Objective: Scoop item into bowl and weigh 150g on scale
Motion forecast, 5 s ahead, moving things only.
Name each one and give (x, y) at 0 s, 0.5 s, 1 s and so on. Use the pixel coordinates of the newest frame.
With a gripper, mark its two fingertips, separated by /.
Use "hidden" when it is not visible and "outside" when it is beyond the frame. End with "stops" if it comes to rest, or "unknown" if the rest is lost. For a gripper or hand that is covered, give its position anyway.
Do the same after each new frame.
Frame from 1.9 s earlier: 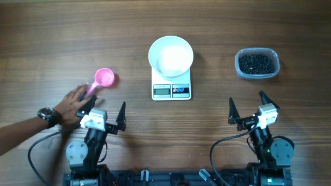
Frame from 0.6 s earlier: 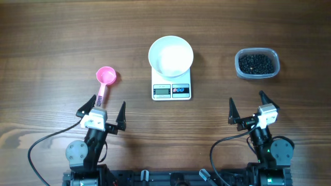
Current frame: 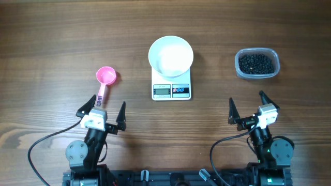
robot's left gripper: (95, 96)/(123, 103) (95, 96)/(123, 103) (95, 96)/(123, 103) (95, 96)/(123, 103) (95, 95)/(123, 102) (93, 94)/(122, 101) (80, 88)/(112, 93) (74, 76)/(104, 72) (89, 77)/(116, 73) (90, 74)/(111, 69) (87, 76)/(107, 68)

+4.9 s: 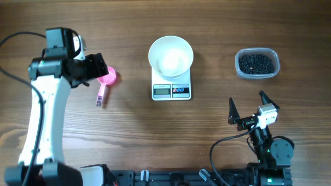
robot's left gripper: (85, 75)/(106, 67) (82, 78)/(100, 68) (80, 76)/(97, 66) (81, 79)/(99, 68) (81, 74)/(98, 64) (84, 78)/(100, 68) (86, 78)/(101, 68) (90, 75)/(103, 67) (94, 82)/(104, 75) (94, 78)/(103, 72) (101, 80)/(101, 80)

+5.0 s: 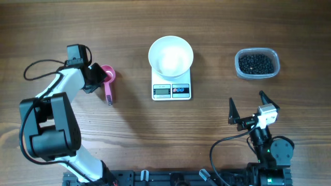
pink measuring scoop: (107, 81) (109, 84) (109, 84) (109, 84) (108, 84) (105, 101) (100, 128) (101, 125) (105, 114) (117, 106) (128, 102)
robot's left gripper: (101, 80)/(101, 80) (100, 94)/(103, 84) (97, 92)/(104, 81) (96, 89)/(101, 83) (98, 86)/(99, 86) (90, 92)/(90, 91) (90, 132)/(90, 132) (93, 131)/(93, 130) (98, 122)/(98, 122) (112, 114)/(112, 114) (121, 111)/(121, 110)
robot's right gripper: (231, 98)/(260, 91) (231, 98)/(260, 91) (231, 98)/(260, 91) (231, 98)/(260, 91) (231, 98)/(260, 91) (231, 98)/(260, 91) (231, 98)/(260, 91) (224, 102)/(242, 96) (218, 110)/(215, 113) (212, 113)/(215, 112) (208, 108)/(211, 107)

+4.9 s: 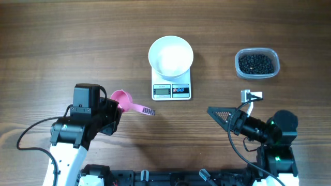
pink measuring scoop: (128, 102) (128, 102) (128, 102) (128, 102) (129, 101) (131, 101) (132, 100) (131, 99) (131, 99) (138, 100) (143, 99)
robot's left gripper: (121, 111)/(121, 110) (121, 111)/(121, 110) (121, 111)/(121, 111) (122, 111)/(122, 111) (122, 108)/(122, 108) (123, 108)/(123, 108) (126, 110)/(126, 110) (126, 110)/(126, 110) (126, 109)/(126, 109) (132, 110)/(132, 110) (137, 108)/(137, 108)
robot's right gripper: (208, 109)/(211, 109) (209, 106)/(213, 106) (210, 109)/(224, 111) (209, 110)/(227, 114) (205, 108)/(220, 109) (192, 107)/(201, 104) (178, 103)/(190, 104) (171, 102)/(180, 100) (154, 108)/(163, 106) (154, 103)/(163, 102) (155, 103)/(161, 103)

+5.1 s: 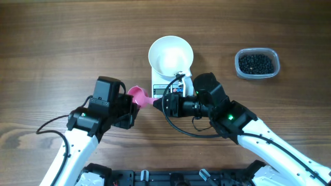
pink measuring scoop: (143, 99) (151, 100) (152, 100) (152, 100) (152, 101) (152, 101) (152, 102) (152, 102) (161, 105) (182, 113) (204, 118)
robot's left gripper: (139, 107)/(139, 107) (145, 108)/(145, 108) (146, 108)/(146, 108) (146, 110)/(146, 110) (146, 110)/(146, 110) (146, 110)/(146, 110) (146, 110)/(146, 110) (145, 112)/(146, 109) (144, 117)/(147, 104) (144, 113)/(148, 99) (142, 116)/(147, 100)
robot's right gripper: (155, 104)/(160, 103) (156, 104)/(159, 104) (157, 103)/(159, 104) (157, 103)/(159, 103) (157, 103)/(159, 103) (157, 105)/(159, 105) (158, 106)/(159, 106) (158, 106)/(159, 106) (161, 103)/(161, 103) (181, 111)/(181, 111) (211, 126)/(211, 126)

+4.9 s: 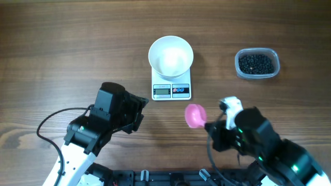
pink measuring scoop: (201, 119) (223, 116) (239, 111) (253, 105) (252, 101) (244, 94) (240, 91) stops
robot's left gripper: (142, 115)/(147, 100) (139, 121)/(147, 96) (138, 120)/(146, 96) (146, 96)/(146, 96) (170, 88)/(170, 88) (175, 88)/(175, 88) stops
robot's right gripper: (208, 126)/(208, 126) (226, 123)/(227, 123) (236, 112)/(237, 112) (251, 108)/(252, 108) (251, 105)/(252, 105) (242, 97)/(242, 97) (240, 94)/(241, 94) stops

